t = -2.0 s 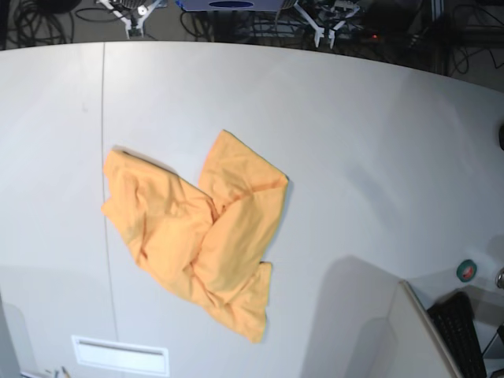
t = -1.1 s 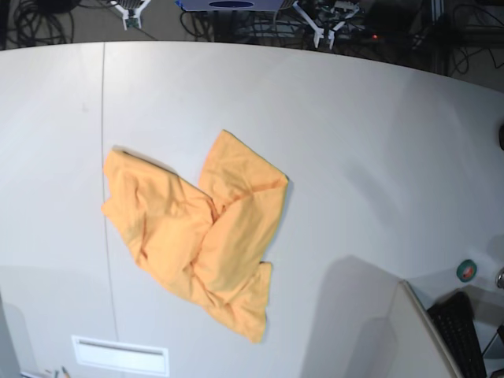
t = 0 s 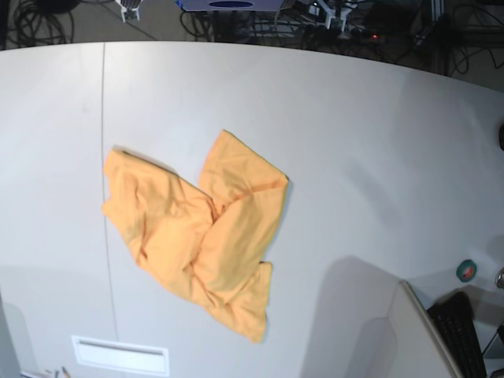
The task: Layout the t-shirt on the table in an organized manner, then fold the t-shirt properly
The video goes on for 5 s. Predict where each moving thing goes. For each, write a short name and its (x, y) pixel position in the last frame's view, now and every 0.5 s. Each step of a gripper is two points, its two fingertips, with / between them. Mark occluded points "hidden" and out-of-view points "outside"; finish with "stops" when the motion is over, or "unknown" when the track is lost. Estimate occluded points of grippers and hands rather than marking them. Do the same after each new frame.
orange t-shirt: (205, 231) (205, 231) (205, 231) (205, 231) (205, 231) (205, 231) (205, 231) (205, 231) (205, 231) (215, 226) (226, 221)
robot's left gripper: (327, 4)/(327, 4) outside outside (379, 76)/(379, 76) (379, 148)/(379, 148) (353, 169)/(336, 168) (337, 177)/(299, 172) (301, 178)/(264, 174) (292, 195)/(256, 192) (291, 194)/(290, 194) (327, 225)/(326, 225)
robot's right gripper: outside outside outside (83, 79)/(83, 79) (74, 191)/(60, 188) (112, 232)/(96, 233) (140, 215)/(102, 219) (140, 209)/(104, 212) (142, 212)/(106, 215) (118, 214)/(117, 214) (104, 242)/(103, 242)

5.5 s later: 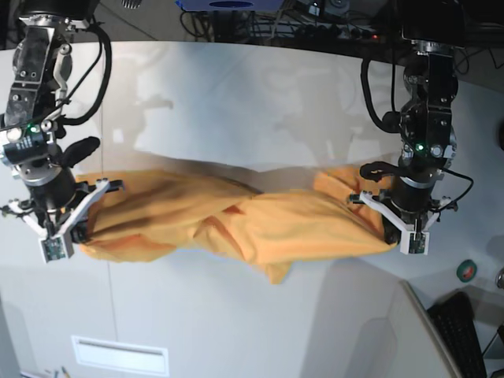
orange t-shirt: (236, 217) (229, 216) (222, 216) (241, 232) (249, 249) (260, 247) (259, 246) (257, 245) (253, 244) (243, 243) (232, 241)
robot's left gripper: (390, 241)/(389, 241) (383, 178)/(382, 177) (380, 182)/(380, 182) (414, 237)/(413, 237) (412, 224)/(412, 223) (404, 207)/(403, 207) (403, 189)/(403, 189) (403, 184)/(403, 184) (407, 192)/(406, 192) (380, 192)/(380, 192) (402, 201)/(401, 201)
robot's right gripper: (79, 246)/(77, 246) (69, 218)/(67, 218) (58, 270)/(56, 270) (77, 329)/(75, 329) (122, 329)/(121, 330) (137, 304)/(108, 311) (184, 216)/(157, 223) (161, 245)/(161, 245) (116, 228)/(116, 228) (82, 244)/(82, 244) (177, 192)/(177, 192)

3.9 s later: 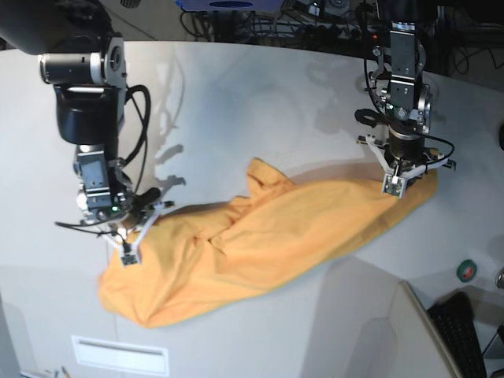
orange t-shirt: (255, 244) (245, 243) (234, 241) (232, 240) (234, 238) (237, 237) (233, 221) (227, 205) (220, 198) (213, 190) (211, 189)
robot's left gripper: (406, 187)/(405, 187) (381, 192)/(381, 192) (388, 199)/(387, 199) (408, 190)/(408, 189) (408, 191)/(407, 191) (408, 191)/(407, 191) (369, 174)/(368, 173) (348, 153)/(347, 153) (350, 152)/(344, 149) (364, 151)/(328, 136) (385, 140)/(348, 137)
robot's right gripper: (139, 230)/(139, 230) (90, 229)/(90, 229) (163, 198)/(163, 198) (214, 194)/(190, 196) (217, 195)/(198, 195) (199, 187)/(198, 187) (130, 173)/(129, 173) (84, 175)/(82, 175) (56, 190)/(55, 190) (49, 184)/(47, 184) (68, 198)/(38, 190)

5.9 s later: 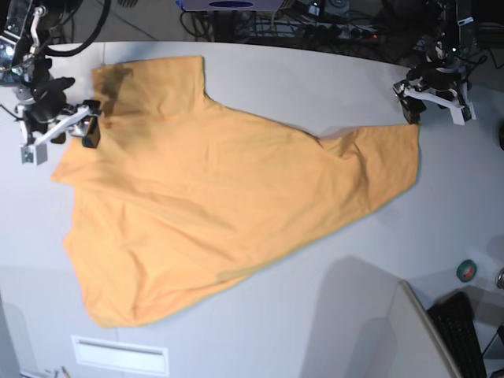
orange t-shirt: (211, 189) (211, 189) (211, 189) (211, 188) (211, 188) (209, 186) (202, 215) (195, 265) (191, 311) (183, 350) (162, 349)
robot's left gripper: (437, 108)/(410, 121) (430, 124)/(404, 137) (399, 140)/(392, 142) (397, 139)/(397, 139) (400, 138)/(399, 139) (398, 131)/(397, 131) (403, 229)/(402, 229) (373, 326)/(372, 326) outside outside outside
robot's right gripper: (90, 152)/(63, 146) (85, 160)/(57, 155) (61, 122)/(35, 114) (98, 94)/(73, 88) (120, 91)/(102, 89) (93, 92)/(92, 92) (40, 204)/(39, 204) (14, 306)/(13, 305) outside outside outside

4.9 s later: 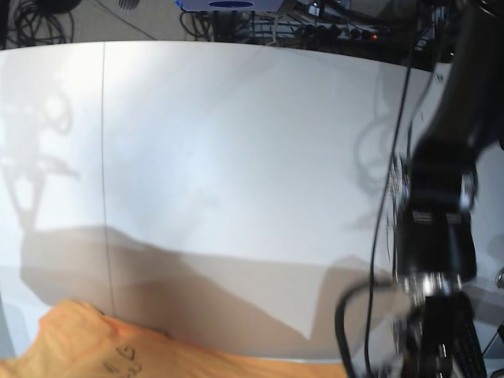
orange t-shirt: (157, 364) (182, 287) (194, 246) (196, 229) (197, 222) stops
robot's left gripper: outside (342, 260)/(341, 260) (347, 166)/(346, 165) (349, 134)/(348, 133) (384, 114)/(336, 97) (406, 80)/(369, 94) (392, 111)/(366, 125) (363, 121)/(360, 122) (362, 120)/(361, 120) (364, 118)/(363, 118) (368, 118)/(367, 119)
robot's right gripper: outside (22, 213)/(21, 212) (30, 138)/(29, 138) (44, 109)/(43, 109) (59, 98)/(47, 95) (38, 95)/(23, 90) (36, 98)/(22, 92) (38, 106)/(22, 99) (48, 105)/(32, 96) (43, 86)/(42, 86) (41, 80)/(41, 80)

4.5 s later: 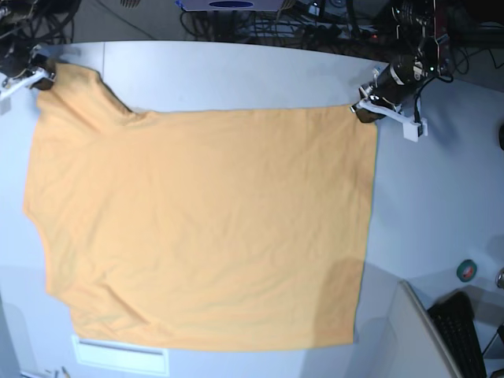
orange t-shirt: (197, 221) (197, 222) (197, 222) (199, 234) (202, 248) (202, 255) stops
robot's left gripper: (363, 119)/(362, 119) (367, 118)/(367, 119) (374, 149)/(373, 149) (370, 188)/(369, 189) (368, 213)/(367, 213) (364, 224)/(363, 225) (364, 233)/(363, 234) (393, 214)/(360, 237) (392, 176)/(364, 200) (378, 190)/(375, 193) (376, 190)/(376, 191)
robot's right gripper: (45, 87)/(44, 87) (41, 81)/(41, 81) (40, 137)/(39, 137) (52, 201)/(51, 201) (45, 231)/(45, 231) (41, 248)/(40, 248) (50, 251)/(41, 246) (40, 230)/(22, 220) (43, 176)/(30, 161) (49, 187)/(40, 167) (42, 191)/(35, 171)

